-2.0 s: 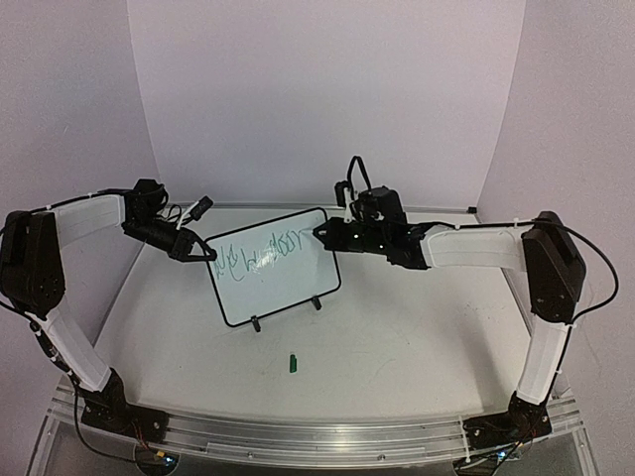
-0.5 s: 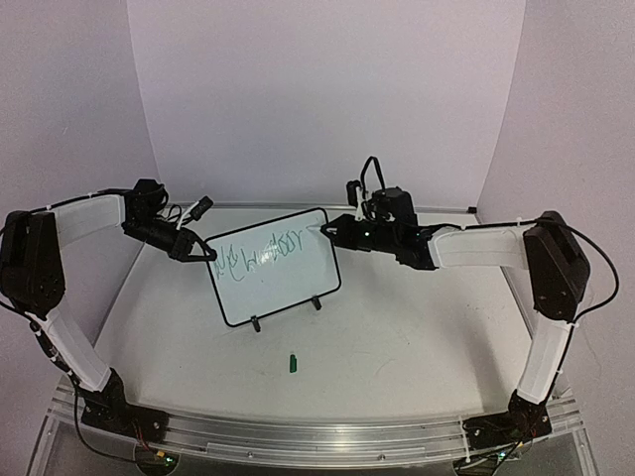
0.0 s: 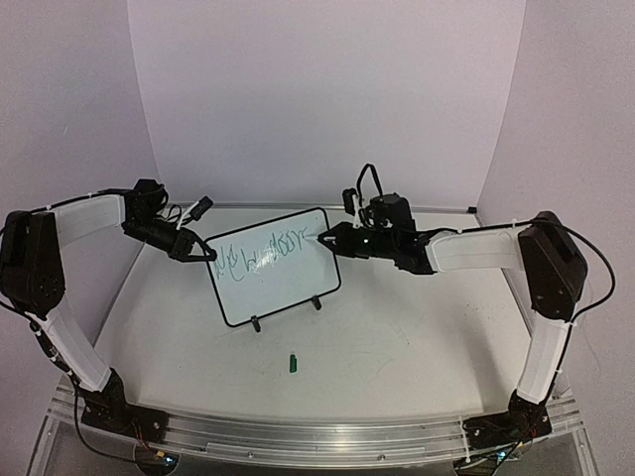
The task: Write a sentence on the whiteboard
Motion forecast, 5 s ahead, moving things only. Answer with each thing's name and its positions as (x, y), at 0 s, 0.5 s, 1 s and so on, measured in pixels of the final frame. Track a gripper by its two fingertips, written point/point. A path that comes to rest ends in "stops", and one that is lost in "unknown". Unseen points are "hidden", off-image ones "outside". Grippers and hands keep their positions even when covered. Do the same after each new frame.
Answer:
white marker with green ink: (319, 238) (323, 239) (326, 245) (321, 244) (315, 247) (290, 256) (257, 285) (254, 289) (247, 293) (254, 306) (254, 300)
right gripper: (319, 236)/(319, 240) (323, 237)/(323, 241) (326, 243)/(325, 247) (321, 242)/(321, 246) (315, 245)/(315, 249) (289, 254)/(289, 259) (256, 283)/(257, 288) (253, 288)/(253, 292) (246, 291)/(246, 296) (253, 305)/(253, 309) (253, 298)/(254, 303)

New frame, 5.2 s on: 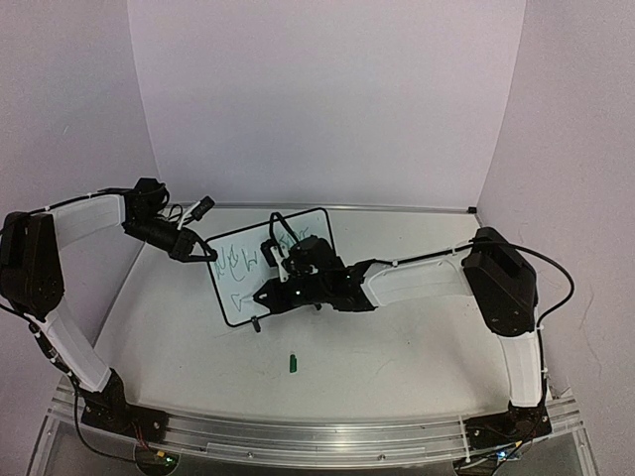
white marker with green ink: (254, 297) (254, 297) (253, 295) (253, 289) (254, 283) (258, 293) (262, 304) (265, 309) (265, 306) (264, 300) (262, 295)
right gripper: (253, 296)/(254, 300) (253, 295)/(253, 300) (252, 293)/(252, 298) (253, 287)/(253, 292) (254, 282)/(254, 286) (257, 291)/(258, 296) (261, 302)/(262, 307) (264, 307)/(264, 311) (264, 304)/(264, 308) (263, 298)/(263, 303) (261, 293)/(262, 298)

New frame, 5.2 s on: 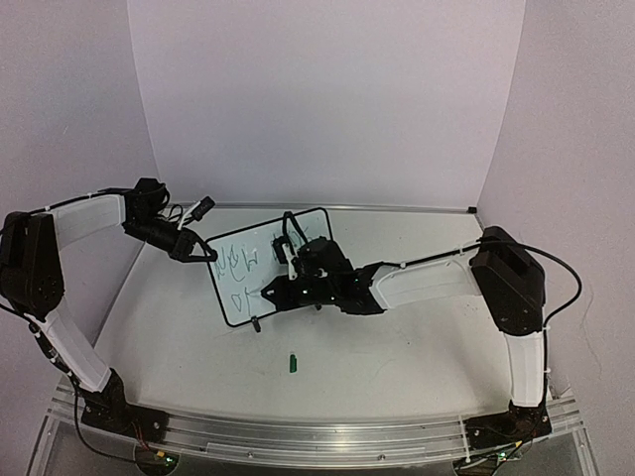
white marker with green ink: (262, 293) (265, 298) (262, 298) (265, 292) (268, 290) (270, 295) (272, 293) (272, 288) (272, 291) (274, 295) (278, 296)
right gripper: (261, 291)/(262, 296) (265, 296)/(265, 301) (261, 297)/(262, 301) (264, 291)/(265, 295) (267, 289)/(267, 293) (269, 293)/(269, 298) (271, 292)/(271, 296) (272, 286)/(272, 291) (272, 289)/(272, 294) (273, 293)/(273, 297) (278, 294)/(278, 298)

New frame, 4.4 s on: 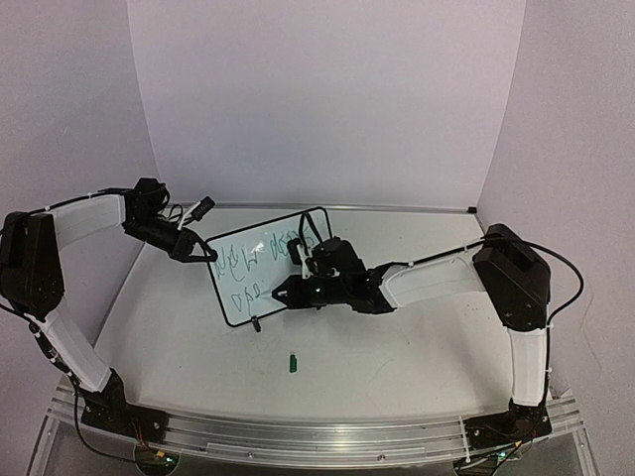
white marker with green ink: (273, 294) (277, 297) (280, 288) (278, 283) (278, 284) (279, 286) (281, 288) (283, 288) (286, 288) (290, 290) (289, 279)
right gripper: (272, 292)/(272, 297) (276, 295)/(276, 299) (280, 286)/(280, 290) (278, 281)/(278, 285) (278, 282)/(278, 287) (279, 284)/(279, 289) (280, 286)/(280, 291) (282, 286)/(282, 291) (285, 286)/(285, 291) (289, 288)/(289, 293) (288, 277)/(288, 282)

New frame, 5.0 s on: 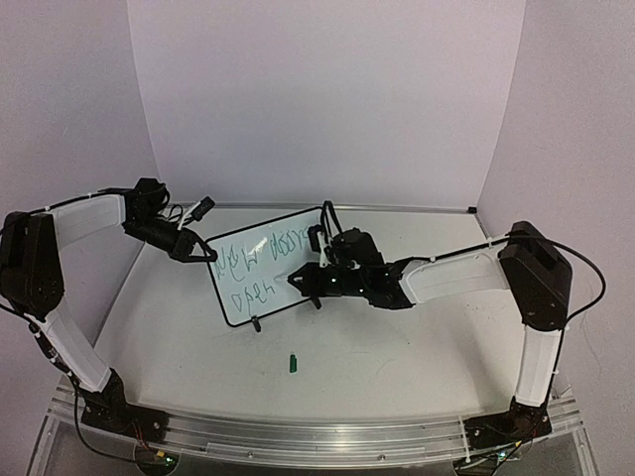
white marker with green ink: (289, 279) (289, 278) (289, 278) (289, 278) (286, 273) (288, 276) (295, 276) (295, 278) (296, 282) (299, 288) (296, 278)
right gripper: (288, 277)/(288, 282) (288, 276)/(288, 281) (288, 276)/(288, 281) (289, 276)/(289, 281) (285, 271)/(285, 275) (287, 274)/(287, 278) (295, 274)/(295, 278) (295, 276)/(295, 281) (296, 280)/(296, 284) (299, 286)/(299, 290) (296, 276)/(296, 281)

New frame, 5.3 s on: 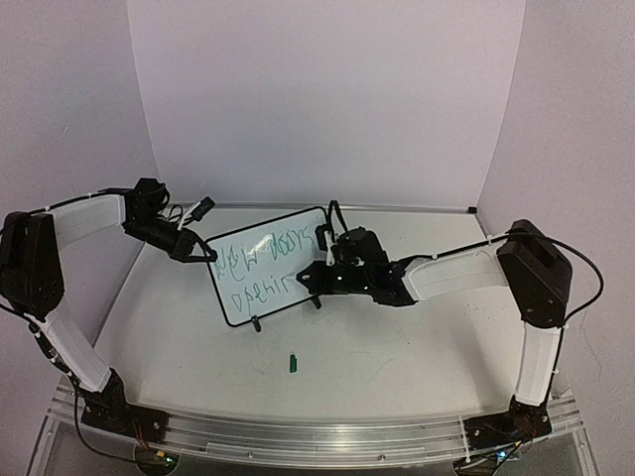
white marker with green ink: (297, 277) (304, 279) (307, 288) (314, 276) (315, 270) (310, 273) (310, 276) (313, 276) (313, 270) (313, 272) (314, 287)
right gripper: (297, 275)/(297, 280) (304, 277)/(303, 281) (307, 286)/(307, 290) (314, 274)/(314, 278) (315, 268)/(315, 273) (310, 271)/(309, 275) (310, 274)/(309, 278) (313, 274)/(312, 278) (313, 268)/(312, 272) (313, 270)/(312, 274) (314, 285)/(313, 289)

